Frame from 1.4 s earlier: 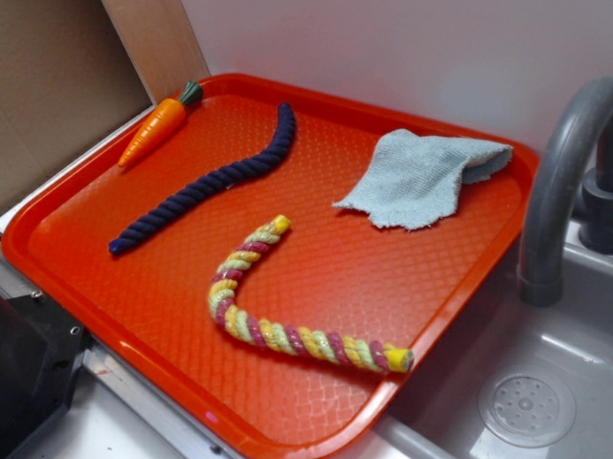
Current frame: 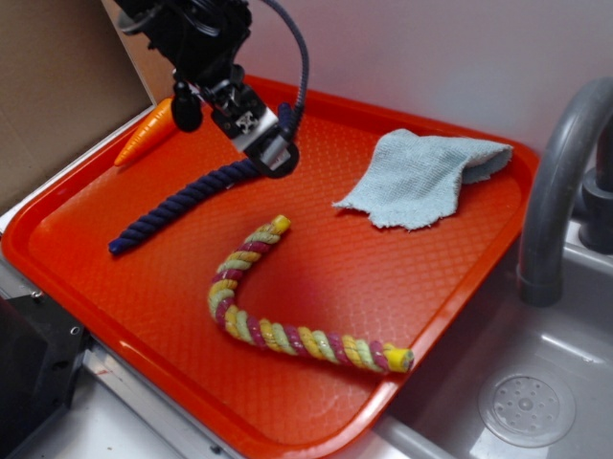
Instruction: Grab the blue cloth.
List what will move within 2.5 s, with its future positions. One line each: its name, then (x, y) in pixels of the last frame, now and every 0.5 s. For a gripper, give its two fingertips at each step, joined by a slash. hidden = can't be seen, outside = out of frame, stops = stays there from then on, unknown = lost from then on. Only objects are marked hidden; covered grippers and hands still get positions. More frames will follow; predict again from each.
light blue cloth: (422, 178) (422, 178) (431, 174) (445, 166) (412, 161) (284, 136)
black robot gripper: (282, 169)/(264, 153) (350, 206)/(319, 171) (424, 224)/(380, 177) (461, 207)/(420, 174) (422, 187)/(395, 169) (289, 155)/(270, 146)

